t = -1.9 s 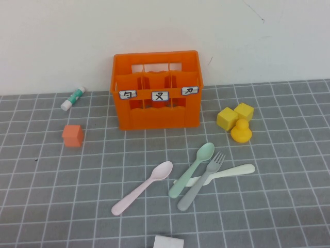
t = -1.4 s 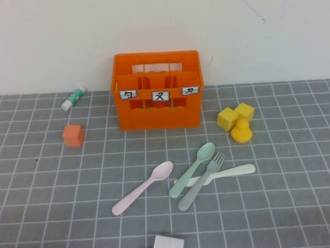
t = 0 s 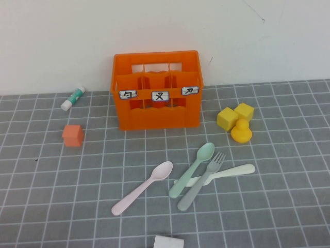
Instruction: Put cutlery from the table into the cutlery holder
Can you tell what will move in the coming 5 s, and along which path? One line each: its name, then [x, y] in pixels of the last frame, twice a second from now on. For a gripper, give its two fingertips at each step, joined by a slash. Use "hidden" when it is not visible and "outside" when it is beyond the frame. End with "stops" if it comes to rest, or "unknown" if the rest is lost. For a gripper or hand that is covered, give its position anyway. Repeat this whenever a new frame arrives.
white plastic knife: [215, 176] [215, 176] [215, 176] [215, 176] [215, 176] [215, 176] [215, 176] [216, 179] [217, 182] [234, 199] [262, 226]
mint green spoon: [192, 169] [192, 169] [192, 169] [192, 169] [192, 169] [192, 169] [192, 169] [192, 170] [192, 170] [193, 176] [195, 185]
grey fork: [202, 181] [202, 181] [202, 181] [202, 181] [202, 181] [202, 181] [201, 177] [201, 178] [202, 180] [205, 185] [210, 194]
robot's right gripper: outside outside outside [310, 227]/[310, 227] [247, 187]/[246, 182] [226, 181]/[222, 166] [225, 182]/[222, 169] [227, 186]/[225, 174] [220, 189]/[219, 178] [221, 195]/[221, 191] [249, 228]/[250, 223]

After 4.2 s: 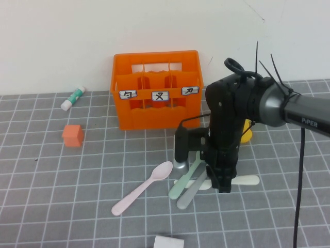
white plastic knife: [218, 182] [245, 209] [263, 219] [241, 162] [219, 104] [200, 59] [192, 66] [184, 73] [177, 79] stops
mint green spoon: [192, 170] [194, 179] [195, 187] stops
grey fork: [202, 180] [207, 189] [212, 196] [213, 200] [214, 203] [215, 206] stops
robot's right gripper: [217, 189]/[217, 181] [223, 204]/[223, 200] [268, 238]/[269, 232] [226, 182]/[229, 177] [211, 68]/[216, 65] [205, 35]/[210, 34] [180, 60]/[185, 58] [177, 47]/[195, 41] [213, 58]/[219, 53] [268, 164]/[272, 157] [301, 180]/[307, 172]

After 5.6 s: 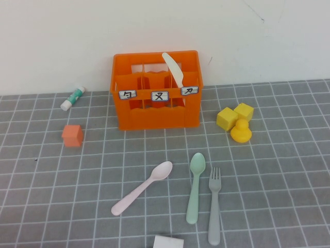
robot's left gripper: outside outside outside outside outside [0, 233]/[0, 233] outside [6, 210]/[6, 210] [81, 179]/[81, 179] [131, 166]/[146, 182] [149, 177]/[161, 193]

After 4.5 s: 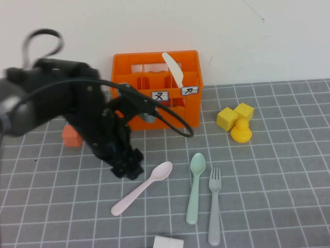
pink spoon: [143, 187] [141, 186] [135, 176] [124, 159] [99, 66] [90, 49] [104, 61] [125, 77] hidden [135, 85] [135, 85]
robot's left gripper: [129, 167]/[144, 182] [148, 178]/[159, 194] [154, 185]/[161, 193] [140, 168]/[143, 173] [118, 66]/[123, 67] [100, 45]/[105, 45] [128, 36]/[133, 36] [131, 59]/[147, 60] [135, 56]/[135, 56] [178, 118]/[178, 118] [167, 184]/[167, 184]

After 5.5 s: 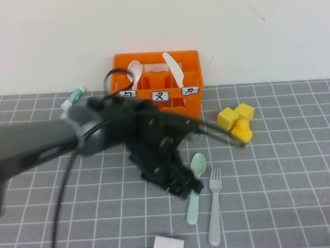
mint green spoon: [195, 187] [195, 187] [187, 181] [195, 156] [171, 109] [131, 64] [121, 41] [129, 63] [137, 85] [138, 89] [138, 89]
grey fork: [215, 206] [215, 206] [216, 206] [222, 209] stops
robot's left gripper: [176, 201]/[191, 208] [194, 188]/[210, 194] [196, 191]/[200, 194] [217, 160]/[220, 163] [193, 119]/[197, 122] [129, 56]/[133, 57] [133, 41]/[137, 42] [130, 47]/[133, 48] [135, 52]/[146, 53] [170, 82]/[170, 82] [143, 74]/[144, 74]

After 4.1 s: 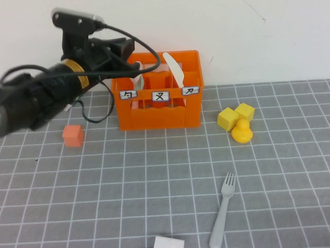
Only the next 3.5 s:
robot's left gripper: [141, 50]/[146, 51] [177, 90]/[177, 90] [129, 80]/[130, 80] [42, 122]/[42, 122] outside outside outside outside

